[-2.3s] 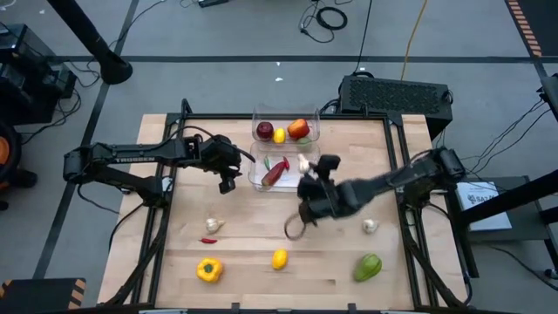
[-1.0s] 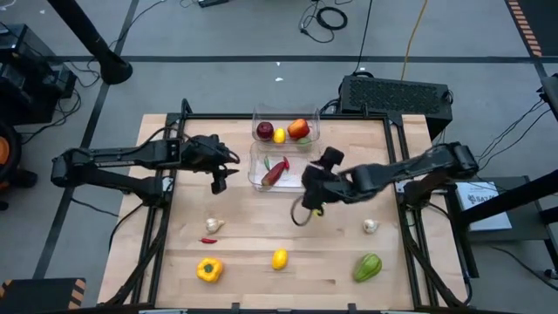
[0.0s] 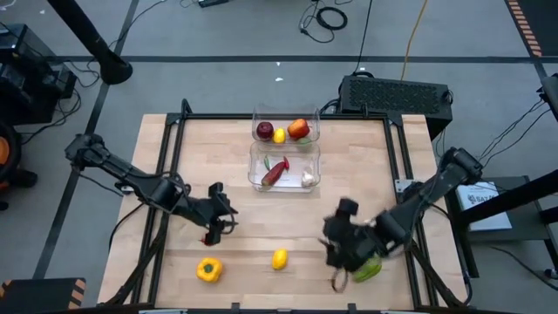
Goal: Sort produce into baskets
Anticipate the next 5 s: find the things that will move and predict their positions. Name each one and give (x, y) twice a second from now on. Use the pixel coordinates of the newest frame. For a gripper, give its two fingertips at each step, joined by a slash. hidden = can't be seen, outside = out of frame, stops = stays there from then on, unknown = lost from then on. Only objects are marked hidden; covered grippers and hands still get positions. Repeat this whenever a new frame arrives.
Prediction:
green chayote: (367, 267) (367, 267) (367, 267) (367, 266) (367, 266) (365, 265) (351, 252) (330, 233) hidden hidden hidden
robot's right gripper: (320, 239)/(324, 221) (355, 273)/(352, 253) (365, 288)/(353, 267) (366, 286)/(351, 268) (366, 280)/(355, 267) (364, 279)/(356, 268) (346, 271)/(340, 259) (304, 220)/(298, 211) (287, 179)/(282, 168) (285, 176)/(279, 164) (291, 180)/(285, 164)

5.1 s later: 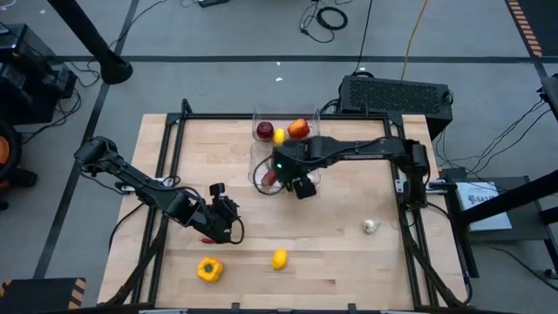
robot's left gripper: (239, 206)/(240, 216) (236, 213)/(236, 223) (212, 249)/(208, 260) (206, 269)/(200, 280) (211, 266)/(207, 277) (212, 265)/(207, 275) (212, 266)/(207, 276) (213, 265)/(208, 275) (211, 268)/(209, 272) stops
robot's right gripper: (295, 181)/(291, 166) (307, 203)/(306, 186) (294, 234)/(290, 218) stops

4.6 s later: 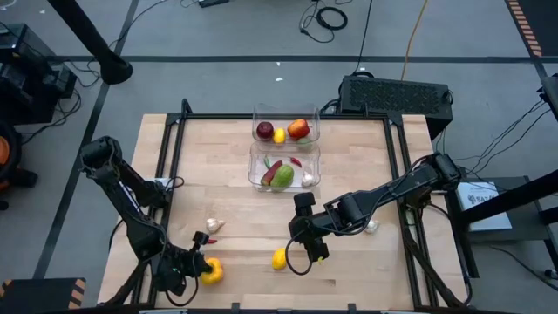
yellow bell pepper: (210, 270) (211, 271) (212, 271) (212, 271) (214, 269) (217, 264) (230, 244) (244, 220) (261, 179) (285, 154) (300, 156)
robot's left gripper: (211, 270)/(211, 270) (212, 270)/(211, 271) (214, 265)/(212, 274) (214, 265)/(212, 275) (216, 263)/(214, 273) (218, 263)/(218, 266) (225, 258)/(225, 260) (241, 238)/(241, 240) (258, 173)/(259, 175) (285, 148)/(285, 150) (299, 155)/(300, 157)
robot's right gripper: (297, 238)/(293, 221) (297, 238)/(293, 221) (297, 238)/(293, 221) (297, 238)/(293, 221) (297, 238)/(293, 221) (297, 238)/(293, 221) (297, 238)/(293, 221) (297, 238)/(293, 221) (305, 235)/(302, 218) (319, 213)/(319, 197) (321, 211)/(321, 194)

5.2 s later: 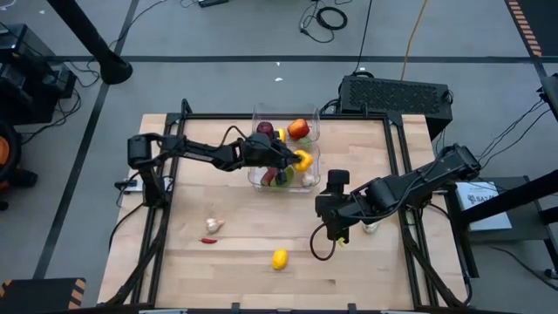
robot's left gripper: (299, 157)/(299, 159) (298, 153)/(300, 160) (280, 162)/(281, 171) (229, 207)/(231, 215) (218, 212)/(222, 223) (213, 205)/(220, 222) (211, 210)/(218, 231) (210, 215)/(215, 235) (211, 217)/(214, 232) stops
robot's right gripper: (321, 211)/(321, 194) (321, 211)/(321, 194) (317, 212)/(317, 195) (312, 222)/(312, 204) (310, 236)/(309, 219) stops

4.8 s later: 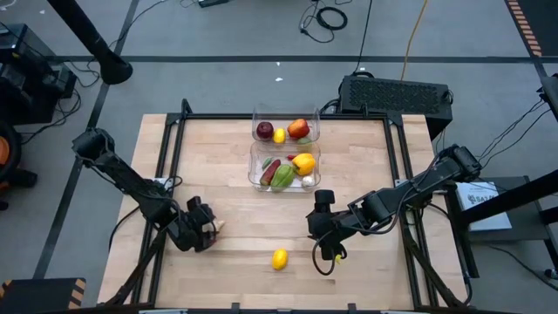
garlic bulb with stem: (214, 225) (214, 223) (214, 222) (222, 215) (244, 189) (267, 161) (275, 166) (286, 159) stops
robot's left gripper: (216, 218)/(218, 233) (213, 217)/(217, 231) (212, 216)/(215, 230) (217, 215)/(220, 226) (244, 178)/(248, 191) (265, 154)/(268, 166) (266, 152)/(272, 166) (265, 158)/(271, 172) (255, 172)/(258, 189) (254, 179)/(256, 196) (253, 179)/(255, 197)
robot's right gripper: (309, 235)/(307, 218) (309, 235)/(307, 218) (309, 235)/(307, 218) (309, 235)/(307, 218) (308, 234)/(306, 217) (308, 235)/(306, 218) (307, 235)/(306, 218) (308, 235)/(308, 218) (336, 234)/(342, 220) (360, 240)/(364, 219) (372, 236)/(373, 215)

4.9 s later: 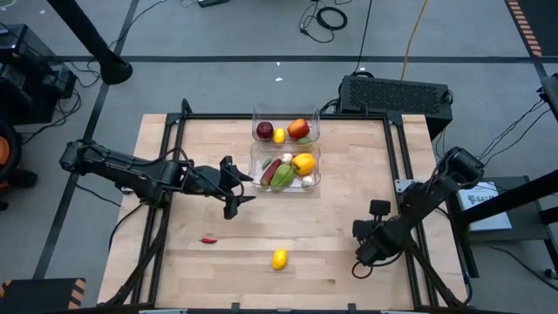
white garlic bulb: hidden hidden hidden hidden hidden (273, 159) (264, 159) stops
robot's left gripper: (253, 179)/(255, 197) (253, 177)/(255, 195) (253, 177)/(255, 195) (253, 177)/(255, 195) (253, 176)/(255, 194) (231, 164)/(238, 180) (226, 165)/(233, 180) (229, 179)/(233, 195) (207, 224)/(207, 240) (205, 233)/(206, 250) (205, 232)/(205, 248)
robot's right gripper: (372, 236)/(374, 214) (371, 234)/(374, 215) (369, 234)/(371, 221) (357, 241)/(359, 229) (296, 202)/(301, 188) (265, 164)/(271, 152) (259, 167)/(267, 152) (283, 201)/(288, 181) (299, 263)/(296, 241) (296, 262)/(295, 241) (294, 260)/(293, 240)

